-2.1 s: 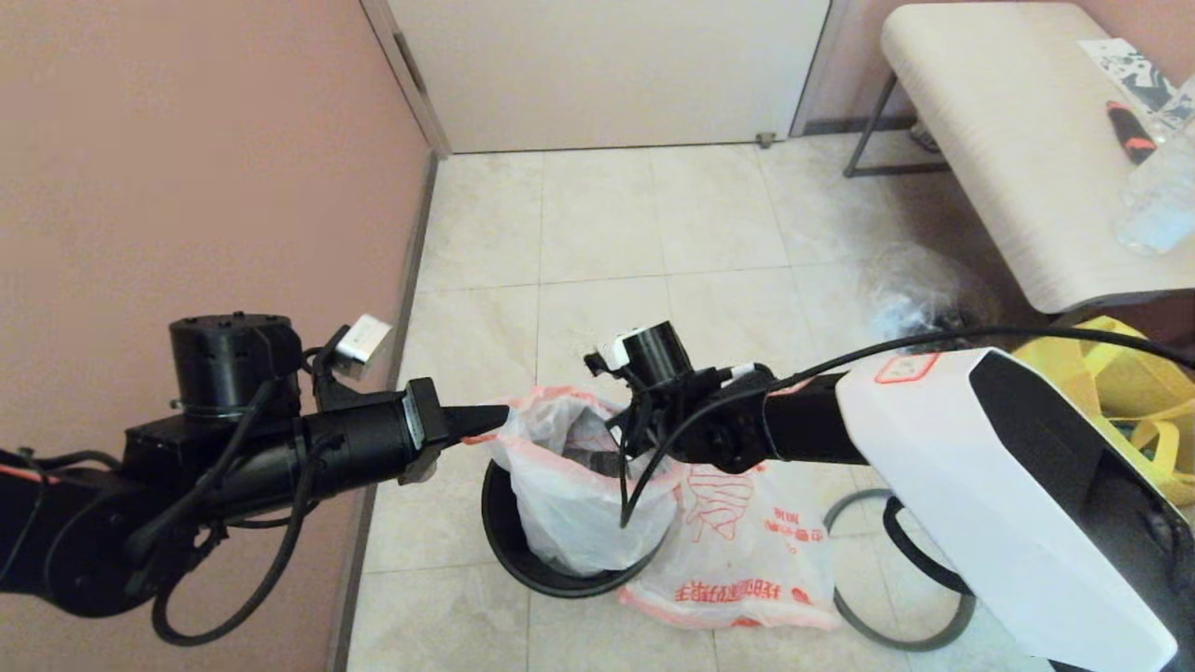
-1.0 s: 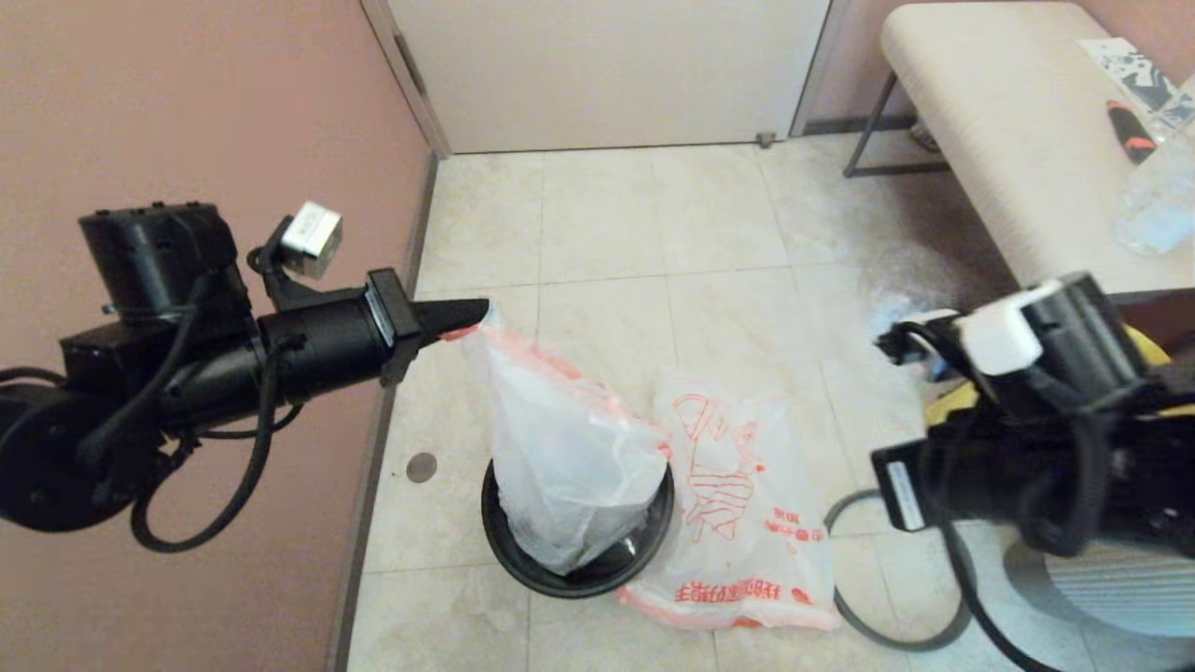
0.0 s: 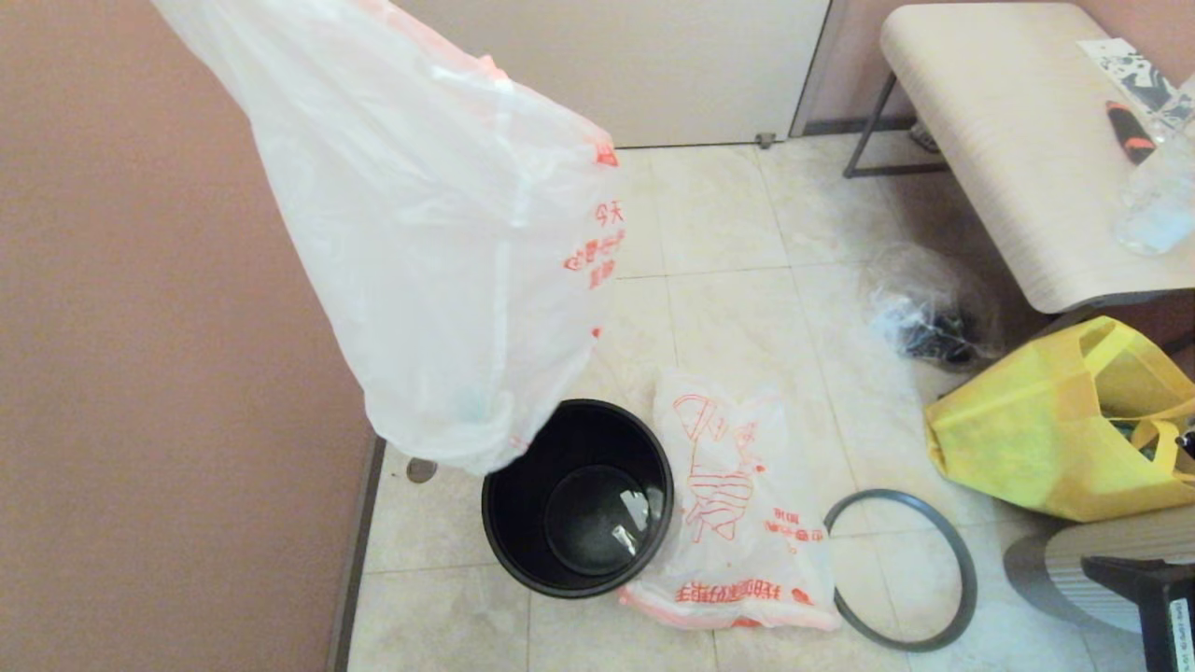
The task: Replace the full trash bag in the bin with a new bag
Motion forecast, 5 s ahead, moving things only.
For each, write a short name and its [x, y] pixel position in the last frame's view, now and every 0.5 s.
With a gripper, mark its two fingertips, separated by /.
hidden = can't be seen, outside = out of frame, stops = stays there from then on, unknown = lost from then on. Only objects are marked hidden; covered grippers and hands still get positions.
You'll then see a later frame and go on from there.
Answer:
filled white trash bag: [426, 209] [387, 212] [489, 361] [517, 405] stops
robot's left gripper: outside [263, 52]/[265, 51] [433, 278]/[434, 277] [427, 366]/[474, 355] [343, 365]/[425, 349] [290, 504]/[292, 503] outside outside outside outside outside
robot's right gripper: [1088, 553]/[1091, 553] [1081, 557]/[1084, 556] [1026, 529]/[1028, 529] [1051, 553]/[1054, 553] [1119, 651]/[1122, 650] outside [1167, 661]/[1169, 661] [1150, 651]/[1152, 651] [1166, 667]/[1169, 667] [1121, 617]/[1123, 617] [953, 558]/[954, 558]

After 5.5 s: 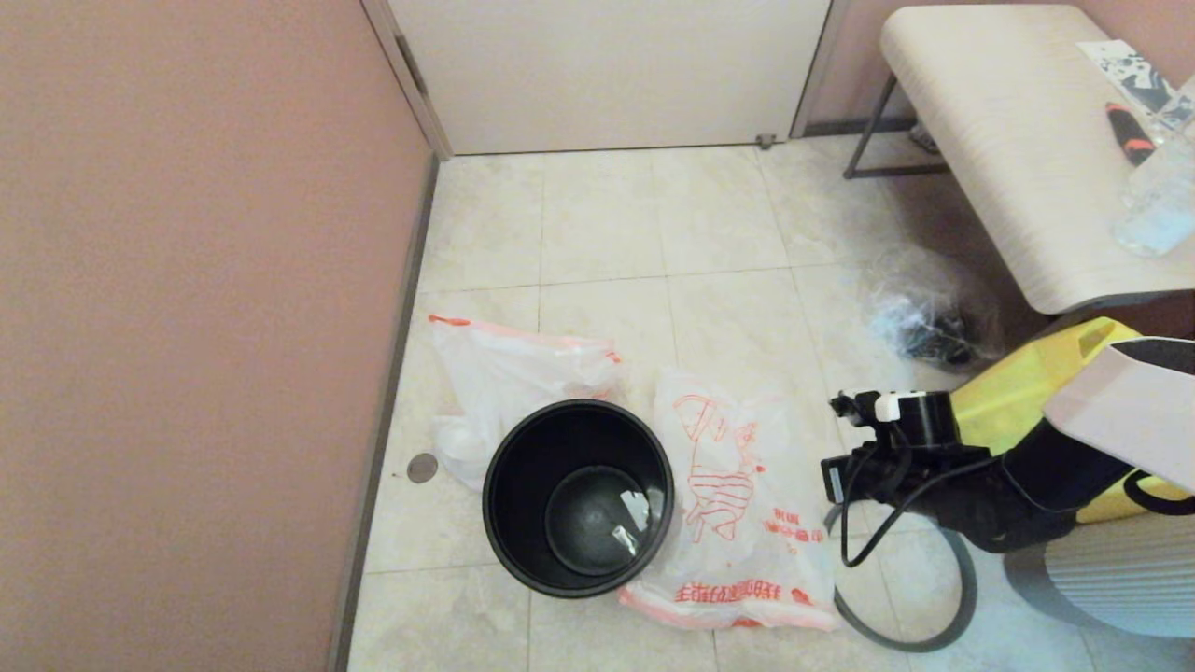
empty white bag with red print: [734, 511] [734, 511] [734, 511] [734, 511] [734, 511] [734, 511] [734, 512] [734, 513] [734, 513] [789, 459] [861, 422]
robot's right gripper: [831, 462]/[833, 462] [823, 485]/[824, 484] [828, 491]/[829, 491] [822, 506]/[829, 502] [813, 513]/[837, 502] [806, 529]/[834, 515] [788, 541]/[817, 525] [789, 542]/[804, 533] [805, 529]/[806, 528] [841, 447]/[841, 447] [879, 418]/[880, 418]

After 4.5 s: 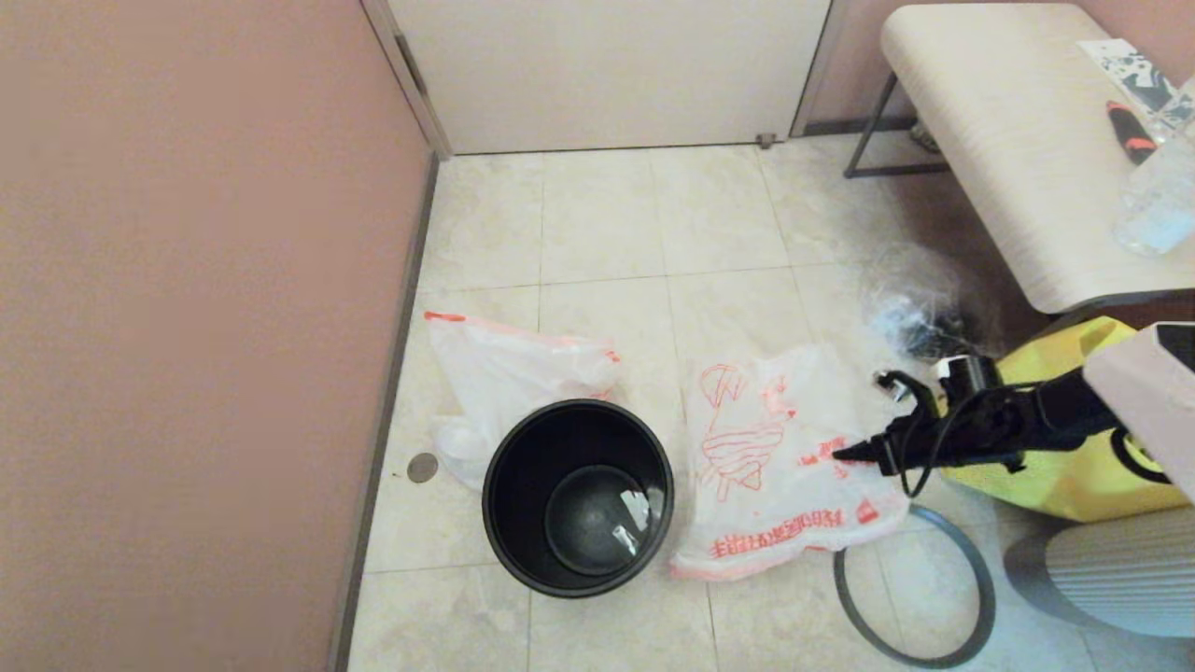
empty white bag with red print: [784, 461] [856, 424] [835, 433] [724, 456] [674, 501] [628, 547] [583, 594] [642, 566] [635, 580] [532, 537] [563, 490]
robot's right gripper: [838, 453]/[839, 453] [878, 419]/[879, 419] [852, 347]/[853, 348] [762, 325]/[764, 327] [650, 338]/[652, 341] [604, 439]/[606, 441] [555, 536]/[558, 538] [669, 596]/[671, 595] [584, 536]/[587, 534] [539, 441]/[541, 440] [542, 404]/[545, 404]

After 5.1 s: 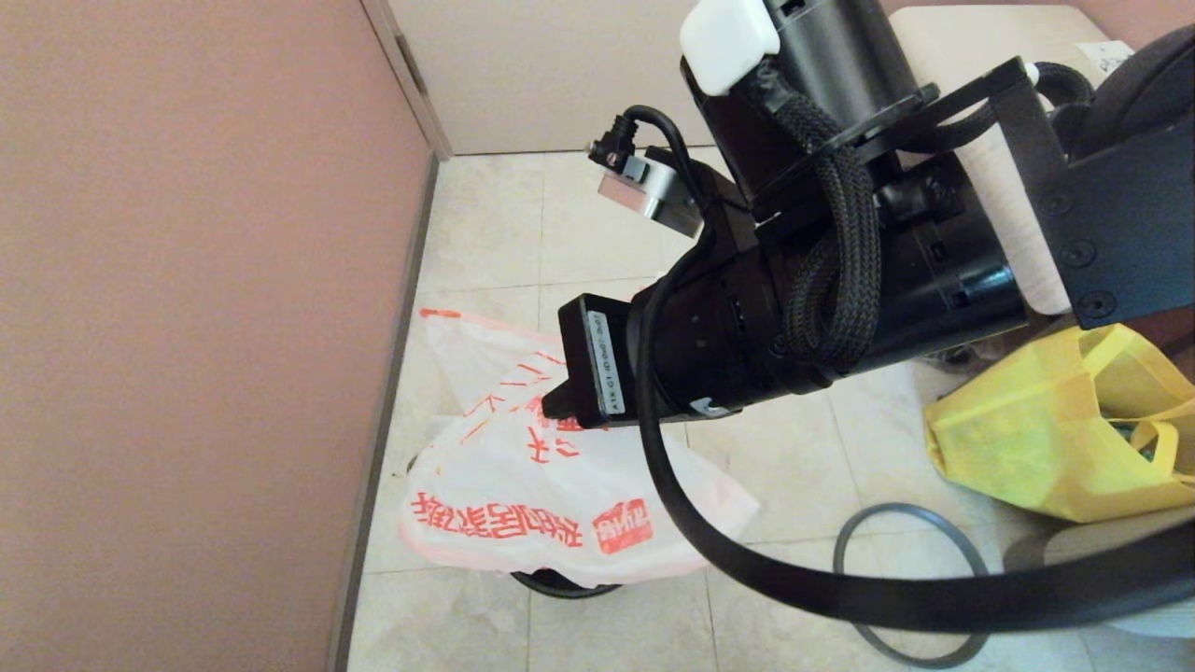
empty white bag with red print: [575, 478] [575, 451] [575, 424] [579, 404] [583, 386] [592, 385] [596, 387] [608, 390] [598, 414] [561, 460] [527, 503]
robot's left gripper: outside [110, 641]/[113, 642] [272, 541]/[277, 548] [309, 462]/[353, 515] [325, 455]/[388, 518] [303, 438]/[384, 500] [339, 377]/[424, 434] [385, 374]/[432, 402] [421, 386]/[422, 387] [451, 449]/[452, 450] [421, 483]/[422, 483]
robot's right gripper: [543, 401]/[546, 401] [531, 341]/[534, 342] [552, 287]/[555, 288] [562, 266]/[565, 267] [565, 250]/[568, 251] [573, 247]/[575, 248] [571, 251]/[574, 253] [570, 254]/[573, 256] [575, 287]/[578, 289] [596, 329]/[598, 330] [577, 372]/[579, 373]

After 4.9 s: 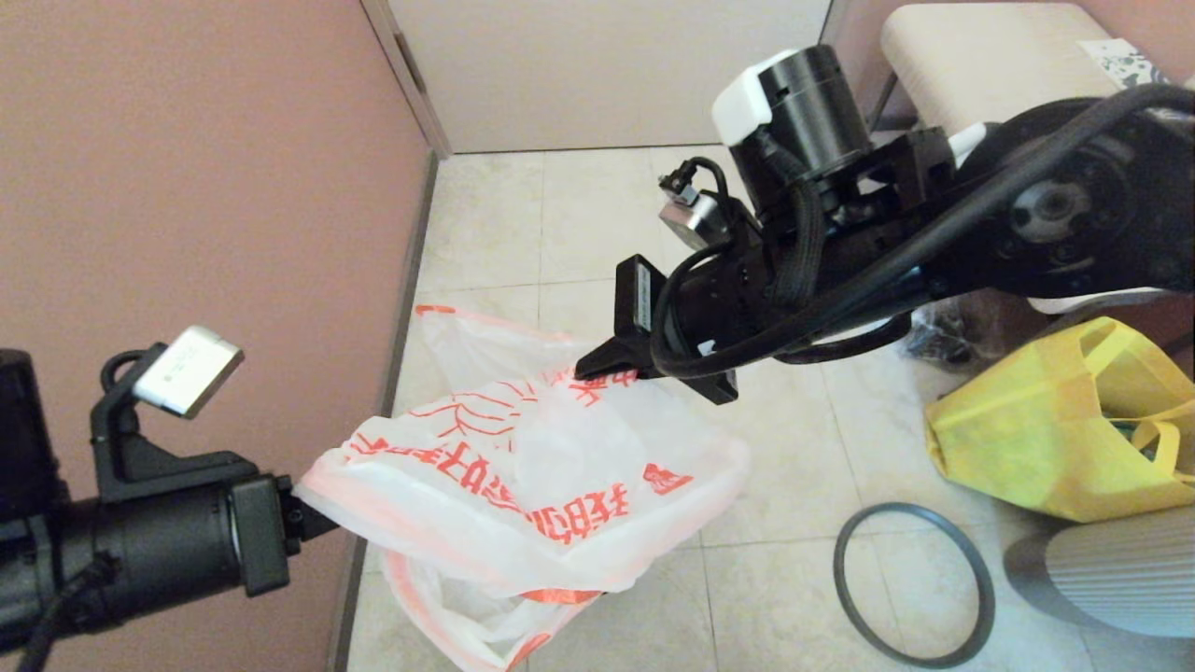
empty white bag with red print: [528, 500] [521, 519] [547, 521] [558, 538] [525, 541] [510, 555] [512, 541] [501, 547] [492, 560] [477, 560] [452, 554]
robot's left gripper: [426, 475]/[427, 476] [410, 528]/[410, 527] [415, 555]/[415, 554] [415, 573]/[416, 572] [381, 565]/[382, 564] [370, 585]/[370, 585] [369, 583]/[369, 582] [359, 586]/[359, 585] [345, 598]/[346, 597] [344, 595]/[345, 594] [337, 580]/[338, 579]
robot's right gripper: [577, 367]/[579, 368] [592, 376]/[594, 377] [626, 374]/[628, 375] [639, 393]/[641, 394] [619, 404]/[621, 405] [591, 416]/[638, 430] [732, 405]/[808, 435] [757, 444]/[761, 445] [735, 464]/[737, 464] [656, 510]/[657, 510] [594, 492]/[596, 492]

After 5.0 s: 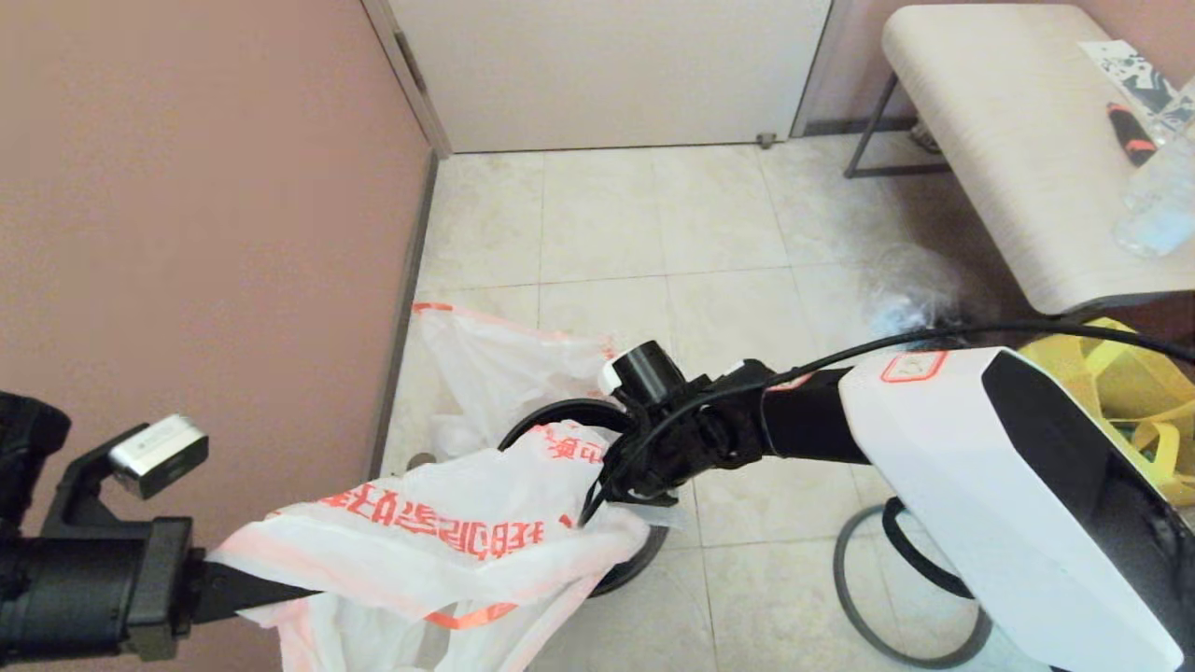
empty white bag with red print: [452, 554] [471, 552] [489, 550] [505, 544] [509, 517] [513, 493] [519, 474] [525, 459] [522, 459] [512, 456] [504, 452]
robot's left gripper: [337, 580]/[338, 579] [333, 578]/[334, 578] [375, 572]/[375, 572] [402, 530]/[403, 529] [397, 516]/[398, 516] [415, 448]/[417, 448] [447, 415]/[448, 415] [448, 418]/[450, 417] [446, 415]/[447, 414] [433, 404]/[434, 404] [423, 407]/[425, 406]
robot's right gripper: [594, 492]/[596, 492] [589, 503]/[591, 503] [618, 485]/[620, 485] [732, 529]/[734, 529] [712, 531]/[713, 531] [689, 539]/[691, 540] [617, 505]/[642, 513] [564, 494]/[623, 532] [544, 511]/[616, 556] [555, 532]/[590, 553] [568, 536]/[570, 537]

